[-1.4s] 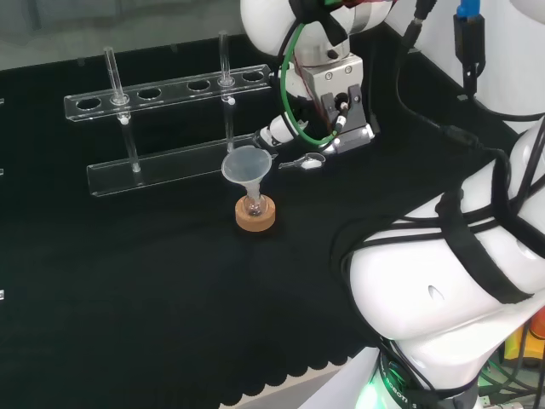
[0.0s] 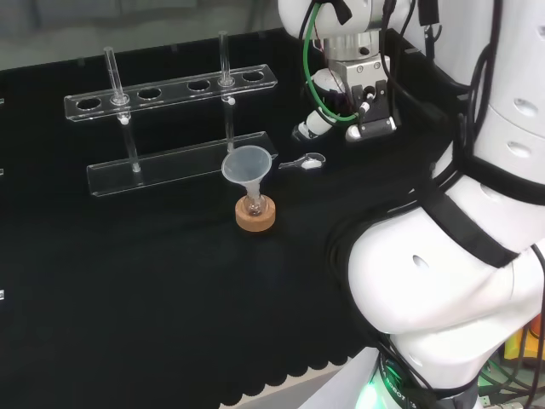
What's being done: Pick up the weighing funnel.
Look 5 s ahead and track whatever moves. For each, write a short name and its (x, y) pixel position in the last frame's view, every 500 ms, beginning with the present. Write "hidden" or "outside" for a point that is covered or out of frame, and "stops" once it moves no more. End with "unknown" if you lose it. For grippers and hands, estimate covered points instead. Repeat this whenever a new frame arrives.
robot's hand: (303, 114) (305, 117) (310, 130) (309, 138) (310, 148) (310, 152) (309, 155) (313, 159) stops

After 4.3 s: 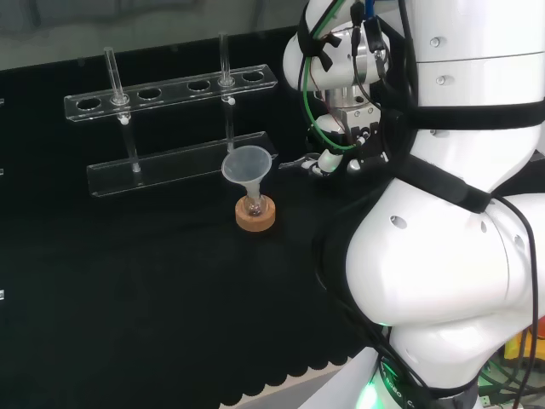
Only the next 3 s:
glass weighing funnel with white powder: (305, 162) (305, 162) (305, 162) (305, 162) (305, 161) (304, 156) (310, 145)
robot's hand: (315, 160) (315, 160) (315, 161) (315, 161) (317, 163) (320, 157) (326, 146)

